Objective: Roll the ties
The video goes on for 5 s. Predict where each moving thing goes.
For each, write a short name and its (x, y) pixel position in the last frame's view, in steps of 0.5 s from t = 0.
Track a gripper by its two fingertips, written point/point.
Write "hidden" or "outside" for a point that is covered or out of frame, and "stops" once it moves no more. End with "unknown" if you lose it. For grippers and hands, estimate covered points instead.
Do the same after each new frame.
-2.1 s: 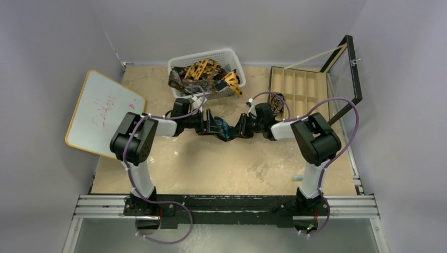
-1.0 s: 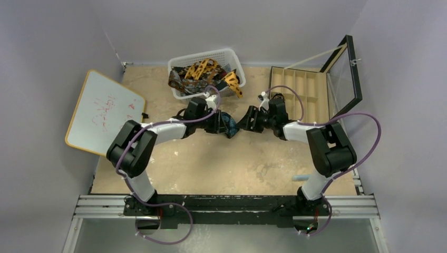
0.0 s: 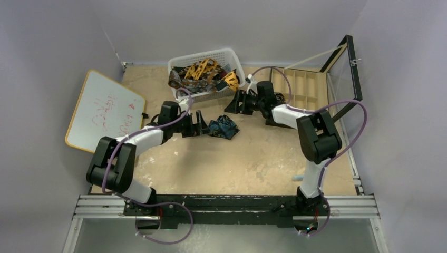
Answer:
dark blue patterned tie: (224, 127) (224, 129) (222, 138) (220, 146) (220, 148) (220, 149) (220, 149) (220, 150) (219, 151) (217, 152) (215, 153)
robot's left gripper: (200, 134)/(212, 132) (206, 135)/(214, 133) (209, 134)/(215, 132) (210, 135)/(215, 134) (205, 133)/(213, 132) (193, 142)/(203, 137) (192, 144)/(202, 138) (194, 146)/(203, 140) (201, 149)/(207, 144) (205, 147)/(211, 142) (199, 146)/(208, 140)
robot's right gripper: (225, 111)/(234, 111) (220, 116)/(225, 116) (217, 121)/(220, 121) (217, 135)/(219, 134) (217, 132)/(225, 132) (213, 142)/(224, 130) (209, 154)/(220, 139) (210, 155)/(221, 140) (209, 155)/(217, 144) (209, 151)/(212, 147) (209, 150)/(217, 143)

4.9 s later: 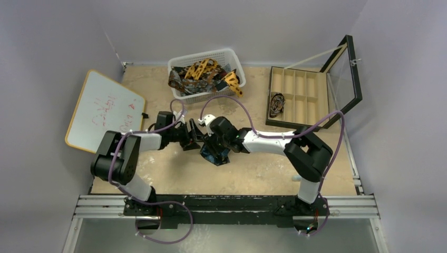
dark blue patterned tie: (215, 153) (216, 153) (217, 152) (217, 152) (217, 151) (218, 148) (221, 144) (218, 142) (215, 139) stops
robot's left gripper: (201, 146)/(209, 140) (196, 149)/(205, 144) (201, 159)/(210, 156) (203, 152)/(210, 150) (204, 151)/(208, 150) (209, 150)/(211, 150) (211, 149)/(212, 149) (208, 151)/(211, 151) (196, 151)/(206, 150) (189, 142)/(199, 136) (193, 135)/(202, 129)
robot's right gripper: (209, 150)/(216, 144) (213, 151)/(219, 146) (214, 149)/(217, 146) (214, 148)/(216, 145) (215, 147)/(217, 145) (215, 144)/(218, 142) (217, 141)/(220, 139) (215, 140)/(218, 138) (212, 137)/(215, 135) (208, 138)/(216, 132) (206, 132)/(220, 122)

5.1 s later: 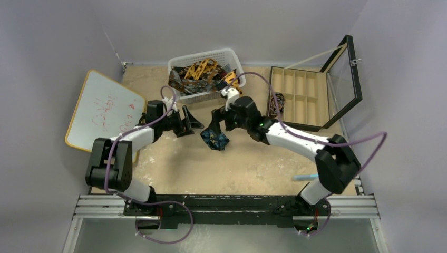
robot's left gripper: (194, 131)/(203, 126) (201, 130)/(207, 127) (205, 131)/(211, 129) (210, 134)/(215, 133) (210, 133)/(215, 131) (208, 130)/(215, 129) (206, 134)/(211, 132) (210, 136)/(213, 134) (214, 138)/(217, 136) (214, 138)/(217, 136) (209, 131)/(215, 128)
robot's right gripper: (210, 126)/(226, 117) (221, 141)/(226, 139) (219, 141)/(223, 140) (219, 142)/(222, 142) (216, 138)/(227, 134) (215, 139)/(224, 135) (213, 139)/(218, 137) (215, 140)/(217, 139) (216, 142)/(218, 142) (217, 142)/(221, 140) (227, 147)/(235, 147)

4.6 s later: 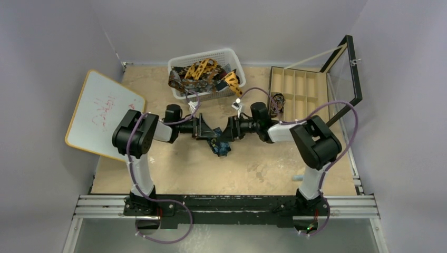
dark blue patterned tie: (219, 142) (218, 142) (217, 142) (217, 141) (216, 140) (216, 138) (215, 135) (217, 133) (217, 133) (218, 135) (218, 138)
robot's left gripper: (214, 138)/(217, 136) (209, 128)/(215, 126) (216, 131)/(221, 131) (220, 136)/(222, 136) (220, 139)/(221, 139) (219, 142)/(220, 142) (218, 136)/(219, 136) (220, 131)/(220, 132) stops
robot's right gripper: (218, 139)/(224, 136) (228, 151)/(236, 152) (226, 152)/(230, 155) (222, 147)/(224, 148) (222, 148)/(224, 149) (220, 147)/(223, 148) (226, 139)/(232, 138) (224, 135)/(226, 126) (219, 142)/(220, 134) (218, 142)/(218, 141) (219, 143)/(219, 142)

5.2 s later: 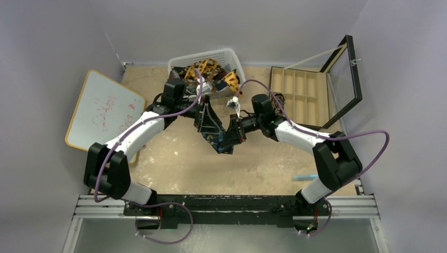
dark blue patterned tie: (218, 139) (237, 118) (275, 104) (289, 101) (288, 105) stops
robot's left gripper: (222, 124)/(222, 131) (202, 106)/(209, 113) (202, 115)/(208, 121) (202, 119)/(208, 126) (203, 120)/(208, 127) (203, 120)/(208, 127) stops
robot's right gripper: (220, 145)/(220, 144) (236, 126)/(237, 126) (276, 102)/(278, 102) (291, 110)/(293, 110) (291, 112)/(293, 112) (286, 113)/(288, 113) (283, 113)/(286, 113) (284, 112)/(286, 113) (285, 113)/(288, 113) stops

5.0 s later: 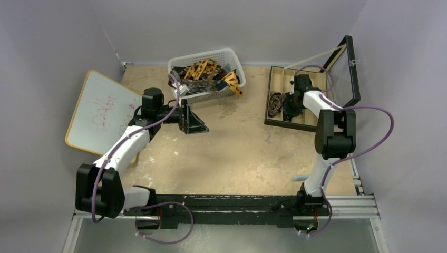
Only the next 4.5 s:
robot's left gripper: (205, 123)/(209, 129) (205, 124)/(209, 129) (205, 123)/(209, 129) (205, 122)/(209, 128) (193, 114)/(205, 119) (167, 109)/(186, 107) (165, 114)/(185, 111) (165, 115)/(185, 113) stops
robot's right gripper: (285, 116)/(287, 116) (282, 111)/(293, 112) (287, 100)/(295, 102) (290, 106)/(294, 107) (295, 61)/(310, 64) (286, 72)/(304, 75) (290, 99)/(302, 106) (293, 106)/(297, 108) (291, 108)/(291, 108) (290, 108)/(295, 110)

